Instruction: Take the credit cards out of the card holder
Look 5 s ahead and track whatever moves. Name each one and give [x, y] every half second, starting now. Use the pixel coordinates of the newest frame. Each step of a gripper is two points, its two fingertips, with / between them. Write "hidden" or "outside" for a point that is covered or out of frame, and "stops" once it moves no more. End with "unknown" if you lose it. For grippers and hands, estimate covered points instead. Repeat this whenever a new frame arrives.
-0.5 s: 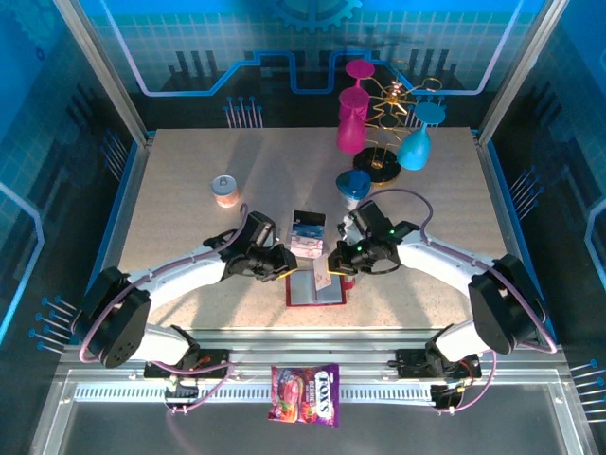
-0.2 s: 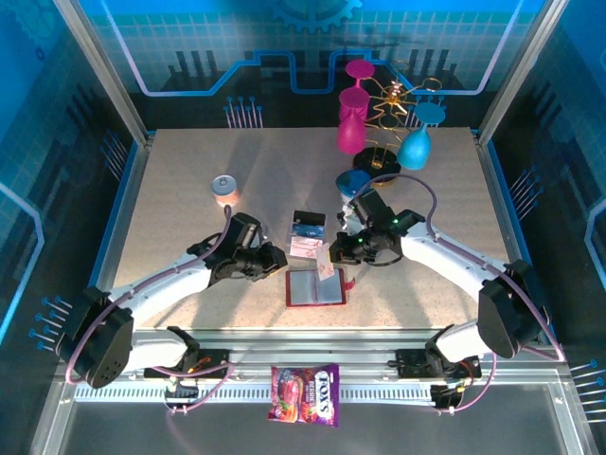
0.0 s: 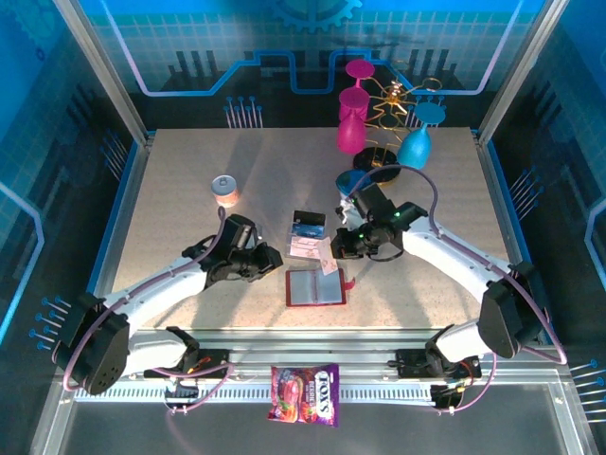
white and pink card: [327, 256] [324, 239] [322, 223] [312, 224] [307, 237] [306, 241] [306, 244] stops
robot's left gripper: [277, 266]/[282, 263] [269, 268]/[273, 265] [264, 269]/[268, 266] [262, 273]/[266, 269] [260, 273]/[264, 269] [258, 274]/[263, 270] [256, 276]/[263, 271] [239, 256]/[268, 243] [200, 237]/[231, 225] [184, 230]/[216, 223] [188, 214]/[220, 209]
robot's right gripper: [333, 255]/[334, 255] [338, 241]/[338, 241] [326, 221]/[327, 221] [313, 221]/[313, 220] [309, 232]/[309, 232] [309, 239]/[309, 238] [310, 242]/[312, 237] [336, 245]/[349, 221] [368, 242]/[394, 222] [397, 221]/[429, 215] [390, 214]/[421, 208]

